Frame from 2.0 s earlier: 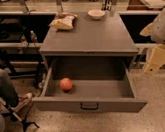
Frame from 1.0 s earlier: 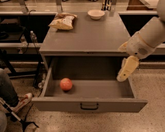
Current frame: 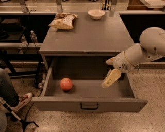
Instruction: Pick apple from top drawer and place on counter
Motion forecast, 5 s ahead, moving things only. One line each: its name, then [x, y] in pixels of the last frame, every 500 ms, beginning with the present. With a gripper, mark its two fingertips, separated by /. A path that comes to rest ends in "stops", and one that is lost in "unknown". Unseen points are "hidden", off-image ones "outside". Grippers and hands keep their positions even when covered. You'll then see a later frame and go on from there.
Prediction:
robot gripper: [103, 86]/[106, 62] [94, 90]/[100, 68] [84, 89]/[93, 70] [78, 91]/[88, 71] [73, 92]/[83, 73] [68, 94]/[78, 74] [64, 95]/[73, 75] [62, 96]/[71, 75] [61, 96]/[69, 76] [60, 96]/[67, 77] [61, 93]/[67, 77]

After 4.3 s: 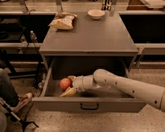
red apple: [66, 84] [66, 84] [66, 84] [67, 82] [73, 75] [76, 70] [82, 61] [86, 54] [87, 50] [92, 38] [97, 26]
robot gripper: [60, 96]/[68, 77] [60, 94]/[67, 77] [61, 91]/[67, 78] [63, 88]/[69, 75] [68, 82]/[75, 68] [71, 77]/[78, 63] [75, 68]/[83, 54] [79, 61]/[88, 46] [80, 56]/[90, 42] [85, 44]/[95, 30] [90, 32]/[101, 21]

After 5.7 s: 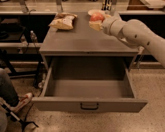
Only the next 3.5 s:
red apple: [97, 19] [98, 21] [101, 24] [103, 27] [103, 29] stops
robot gripper: [89, 22]/[103, 15] [91, 24]/[103, 17] [94, 27]/[106, 21] [96, 29]/[108, 24] [96, 31]/[108, 26] [94, 32]/[110, 26] [92, 34]/[112, 26] [94, 34]/[113, 27]

